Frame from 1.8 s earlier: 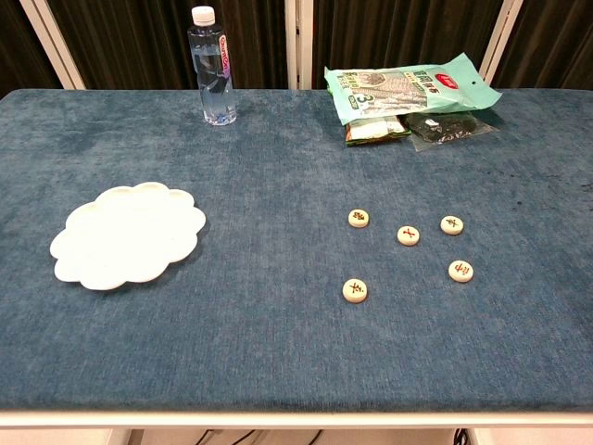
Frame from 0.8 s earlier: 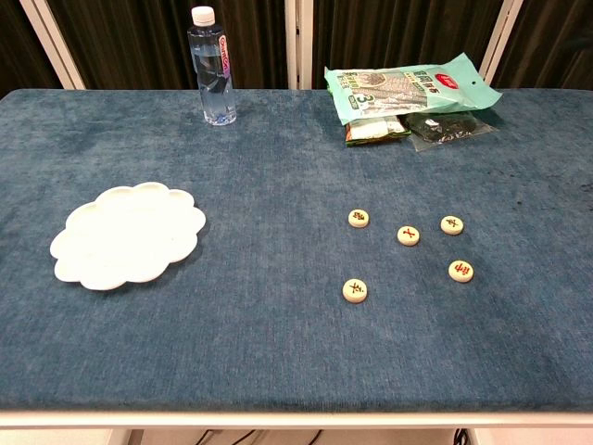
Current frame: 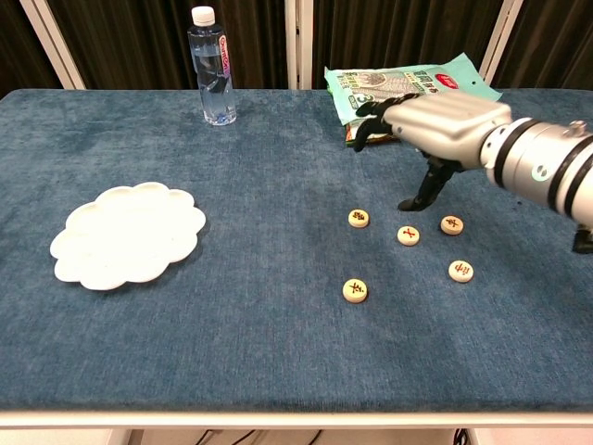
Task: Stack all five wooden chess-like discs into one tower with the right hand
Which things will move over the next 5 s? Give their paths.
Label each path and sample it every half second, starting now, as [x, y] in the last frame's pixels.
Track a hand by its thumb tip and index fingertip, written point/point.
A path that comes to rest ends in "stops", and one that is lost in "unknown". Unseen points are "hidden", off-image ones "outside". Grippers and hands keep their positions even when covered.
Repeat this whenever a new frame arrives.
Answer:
wooden disc with black character: [359, 218] [359, 218] [358, 217] [359, 217] [380, 213] [410, 212] [411, 225] [409, 230] [410, 230] [410, 230] hidden
right robot hand: [401, 207]/[358, 149] [377, 220]/[348, 178] [366, 225]/[345, 198] [365, 227]/[350, 207] [387, 224]/[372, 206] [419, 222]/[401, 205] [420, 235]/[402, 219] [419, 239]/[401, 223] [420, 240]/[399, 221] [409, 247]/[376, 217] [390, 282]/[347, 246]

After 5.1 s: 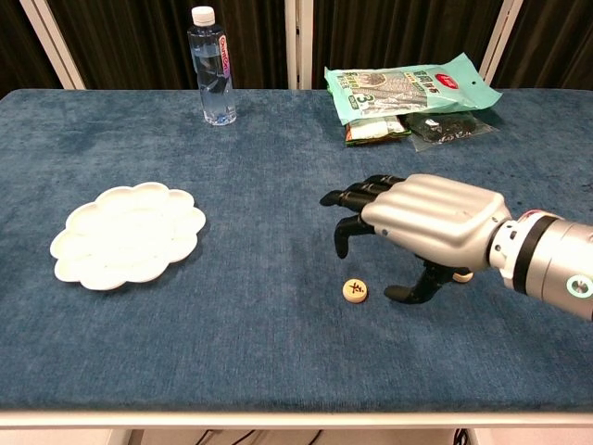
wooden disc with black character: [355, 290] [355, 290] [355, 290] [356, 288] [388, 235] [412, 220] stops
right robot hand: [386, 292]/[342, 256] [377, 302]/[340, 272] [371, 303]/[347, 281] [367, 298]/[348, 278] [400, 245]/[382, 225] [422, 230]/[406, 211] [424, 231]/[409, 213] [422, 232]/[407, 214] [424, 232]/[404, 211] [434, 223]/[407, 196] [492, 275]/[454, 241]

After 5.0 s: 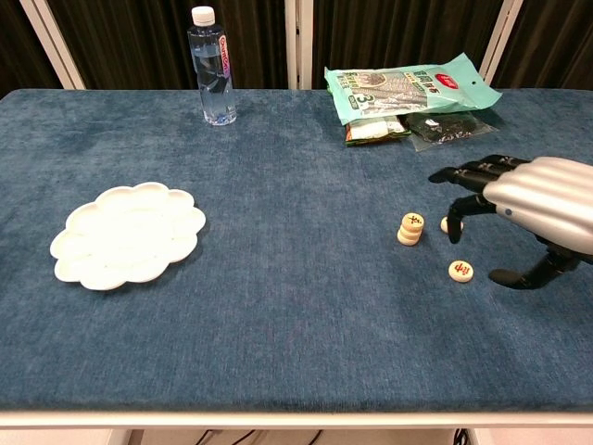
wooden disc with red character: [461, 271] [461, 271] [462, 272] [464, 256] [445, 225] [423, 214] [417, 216] stops
right robot hand: [492, 275]/[454, 241] [487, 286]/[453, 252] [477, 285]/[454, 261] [474, 268]/[456, 246] [454, 235]/[436, 215] [432, 223]/[415, 204] [426, 225]/[409, 206] [423, 223]/[403, 202] [457, 210]/[434, 184] [469, 232]/[444, 206] [458, 237]/[435, 213]

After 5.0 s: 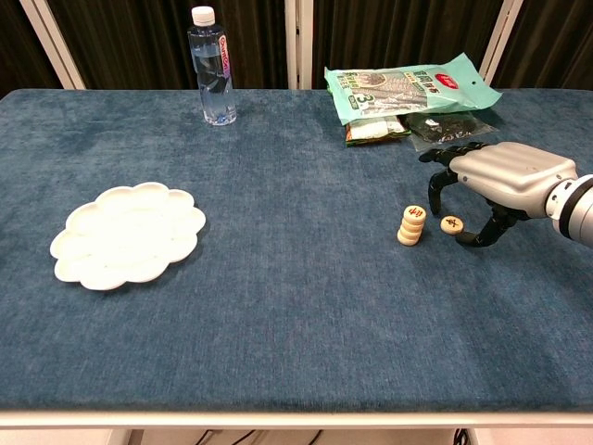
wooden disc with black character: [451, 225] [451, 220] [424, 195] [420, 205] stops
right robot hand: [458, 237]/[435, 213] [457, 230]/[442, 213] [430, 206]/[414, 186] [426, 216]/[410, 197] [424, 219]/[407, 199] [436, 211]/[403, 177] [448, 179]/[424, 192] [445, 171]/[426, 201] [444, 188]/[418, 203] [441, 193]/[413, 204] [442, 195]/[413, 204]

